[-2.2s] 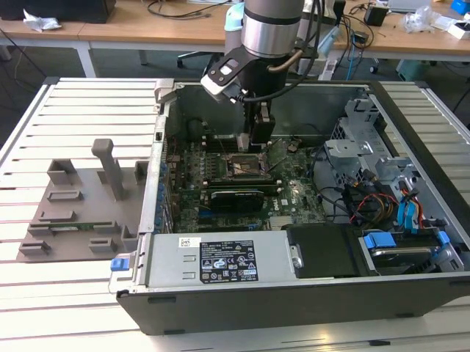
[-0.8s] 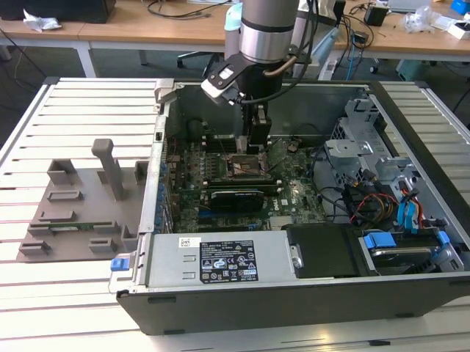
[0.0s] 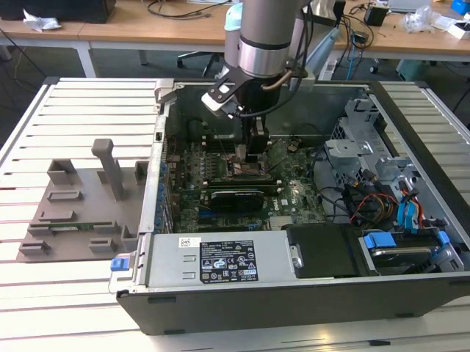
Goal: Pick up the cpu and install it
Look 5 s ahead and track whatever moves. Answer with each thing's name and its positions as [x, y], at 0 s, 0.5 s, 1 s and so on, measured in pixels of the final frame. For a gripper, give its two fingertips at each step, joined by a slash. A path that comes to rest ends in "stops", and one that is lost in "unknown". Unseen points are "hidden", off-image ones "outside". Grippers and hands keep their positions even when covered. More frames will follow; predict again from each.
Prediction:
square silver CPU: [247, 153] [246, 156] [245, 160] [245, 162] stops
gripper: [250, 162]/[247, 147] [249, 165]/[246, 150] [248, 168]/[245, 153] [247, 170]/[245, 156] [247, 172]/[244, 157] [246, 173]/[244, 159] [247, 174]/[244, 159] [247, 174]/[244, 159] [247, 174]/[244, 159] [247, 174]/[244, 157] [248, 166]/[245, 150]

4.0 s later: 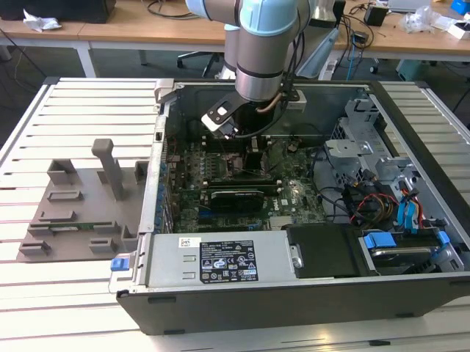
gripper: [247, 174]/[244, 159] [247, 174]/[244, 157] [248, 166]/[245, 150] [248, 156]/[246, 148] [249, 135]/[249, 135] [249, 132]/[249, 132] [249, 132]/[249, 132] [249, 131]/[249, 131] [249, 131]/[249, 131] [252, 131]/[252, 131] [259, 131]/[259, 131]

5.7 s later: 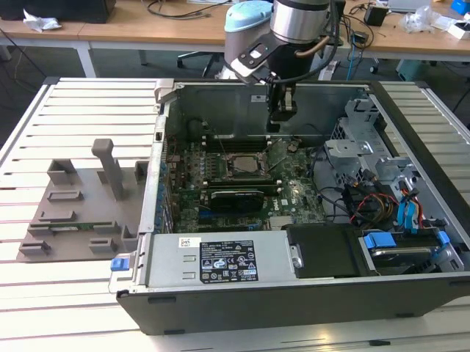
metal CPU socket retention bracket: [274, 155] [274, 155] [274, 155] [274, 155] [274, 155] [274, 155] [273, 155] [271, 155] [268, 154] [266, 153] [264, 153]
gripper: [269, 131]/[269, 131] [278, 133]/[278, 132] [284, 135]/[284, 134] [290, 137]/[290, 137] [292, 143]/[292, 142] [291, 149]/[291, 148] [288, 149]/[288, 149] [285, 149]/[285, 149] [281, 149]/[281, 149] [278, 149]/[278, 149] [274, 149]/[274, 149]

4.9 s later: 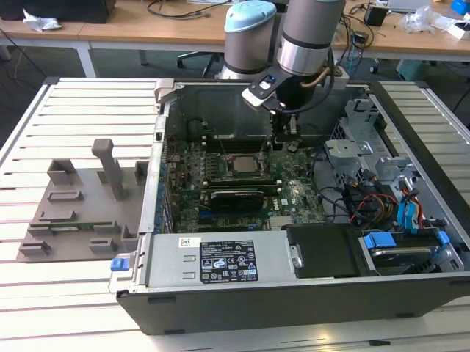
metal CPU socket retention bracket: [264, 153] [263, 153] [261, 153] [246, 163] stops
gripper: [275, 149]/[275, 149] [273, 149]/[273, 149] [270, 150]/[270, 149] [267, 150]/[267, 149] [260, 153]/[259, 152] [249, 157]/[249, 157] [238, 161]/[237, 161] [236, 163]/[236, 163] [235, 163]/[235, 163] [238, 163]/[238, 163] [239, 158]/[239, 158]

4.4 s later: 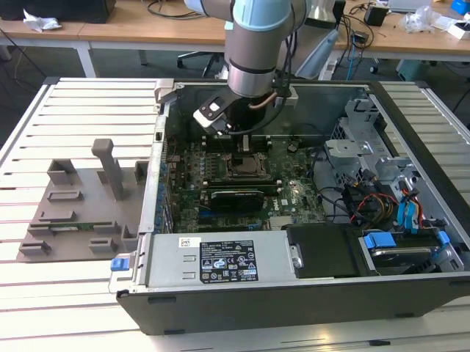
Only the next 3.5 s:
gripper: [236, 164]/[236, 164] [239, 159]/[239, 159] [240, 154]/[240, 154] [240, 150]/[240, 150] [241, 146]/[241, 146] [241, 141]/[241, 141] [242, 135]/[242, 135] [242, 135]/[242, 134]

